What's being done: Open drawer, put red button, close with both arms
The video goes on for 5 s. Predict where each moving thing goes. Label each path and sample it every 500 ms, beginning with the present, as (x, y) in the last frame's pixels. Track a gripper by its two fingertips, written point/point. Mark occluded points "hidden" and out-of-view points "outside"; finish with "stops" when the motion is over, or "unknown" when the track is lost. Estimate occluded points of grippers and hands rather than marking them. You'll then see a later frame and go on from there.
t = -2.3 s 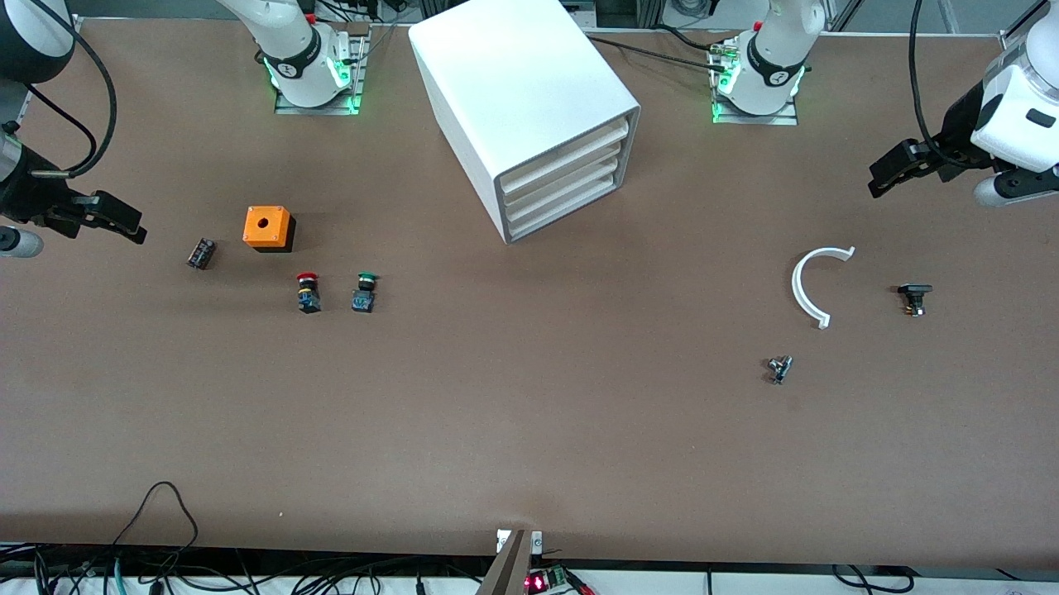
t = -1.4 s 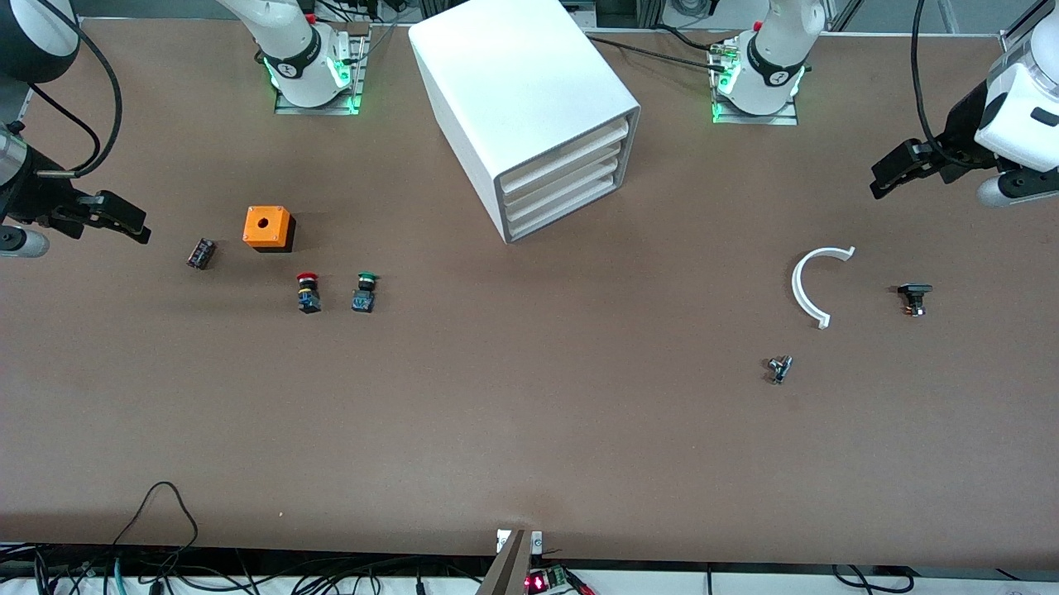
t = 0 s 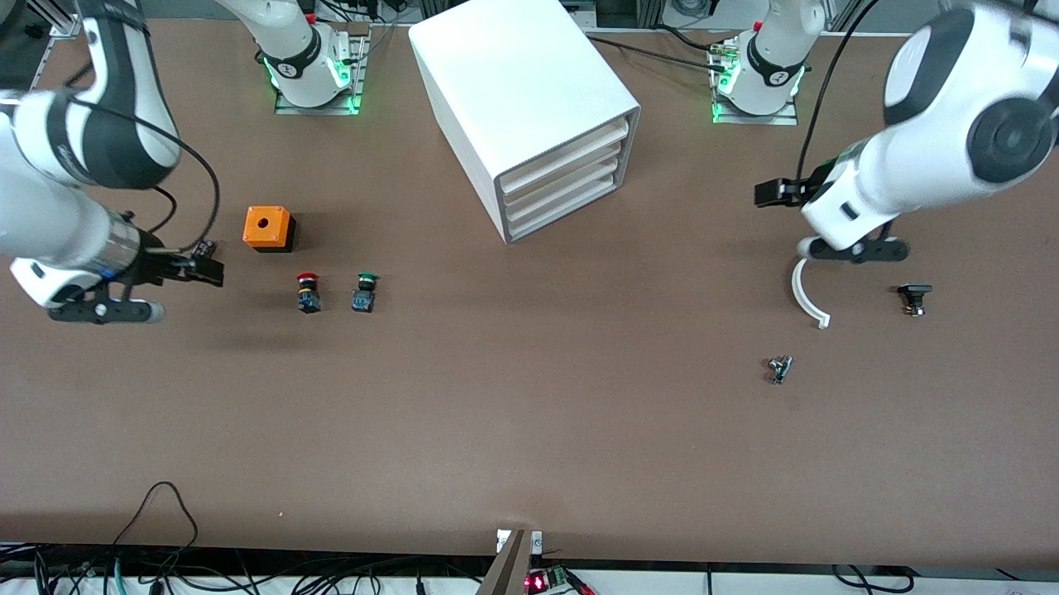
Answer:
red push button: (308, 293) (308, 293) (308, 293) (308, 293) (310, 293) (312, 293) (311, 292) (311, 291) hidden (444, 273) (521, 235)
white drawer: (526, 106) (526, 106) (526, 106) (526, 106) (548, 143) (590, 194) (608, 215) stops
robot's left gripper: (757, 201)/(812, 203) (660, 202)/(692, 210) (589, 171)/(614, 180) (567, 163)/(590, 172) (567, 163)/(576, 167) (649, 243)/(655, 245) (675, 251)/(697, 260) (699, 253)/(736, 272) (809, 224)/(866, 245) (871, 177)/(939, 181) (877, 182)/(944, 184)
robot's right gripper: (166, 282)/(221, 283) (226, 301)/(276, 299) (268, 311)/(312, 307) (283, 310)/(325, 305) (290, 307)/(331, 300) (309, 305)/(328, 300) (310, 307)/(325, 303) (308, 315)/(325, 308) (370, 311)/(386, 298) (460, 286)/(468, 267) (548, 244)/(547, 226)

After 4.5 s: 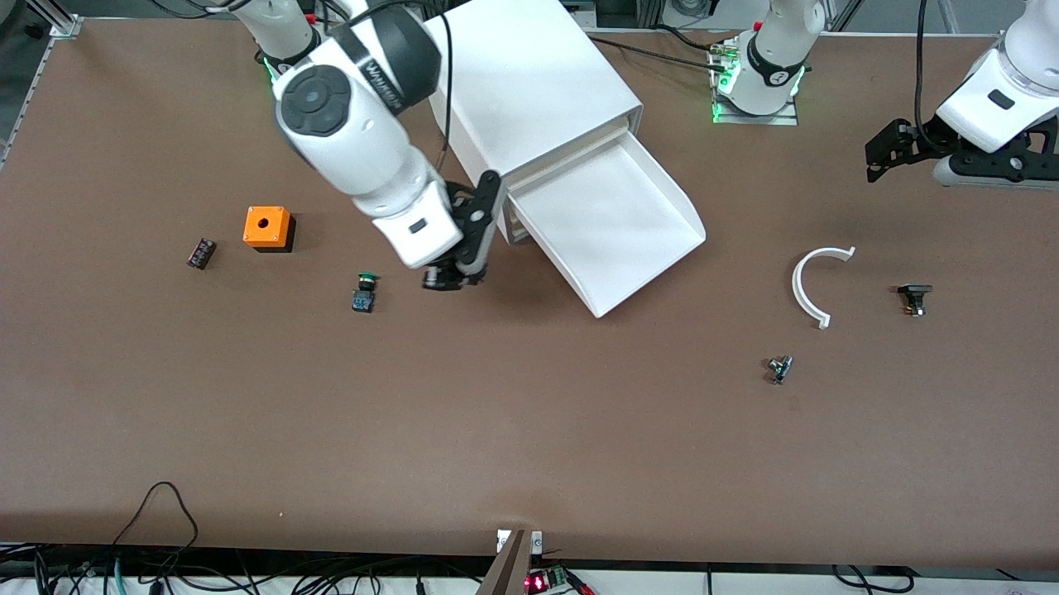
red push button: (444, 273) (529, 231) (561, 216) (588, 207) (593, 217) stops
robot's left gripper: (871, 177)/(939, 181) (878, 182)/(945, 184) (881, 182)/(948, 184) (886, 185)/(951, 181) (880, 191)/(943, 187) (873, 192)/(936, 188) (837, 180)/(900, 181) (826, 190)/(887, 192) (812, 254)/(864, 252) (689, 309)/(730, 289) (641, 306)/(679, 285)
robot's right gripper: (469, 283)/(475, 264) (554, 240)/(552, 222) (593, 212)/(586, 197) (607, 209)/(599, 195) (608, 219)/(599, 206) (615, 226)/(601, 196) (587, 239)/(588, 194) (423, 302)/(469, 259) (324, 286)/(388, 282) (184, 267)/(249, 284) (143, 266)/(206, 279)

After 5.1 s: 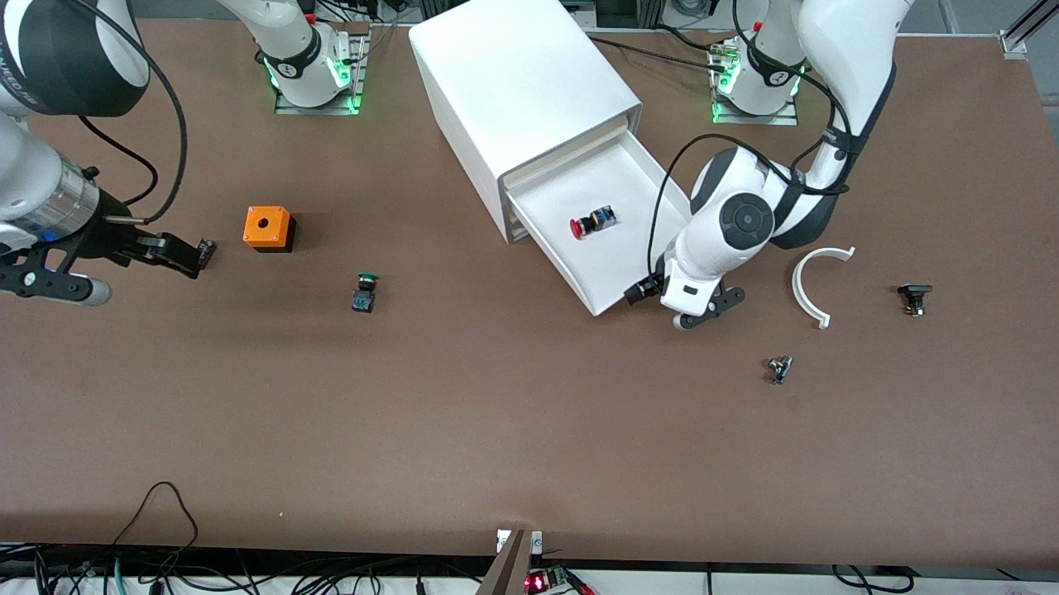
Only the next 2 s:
red push button: (592, 221) (549, 175) hidden hidden hidden
white drawer: (604, 217) (551, 153) (526, 106) stops
robot's left gripper: (634, 297)/(672, 278) (579, 234)/(621, 225) (557, 202)/(600, 198) (586, 243)/(629, 233) (750, 264)/(801, 252)
robot's right gripper: (133, 262)/(195, 273) (95, 264)/(161, 269) (97, 277)/(162, 277) (105, 266)/(170, 265) (103, 241)/(168, 241)

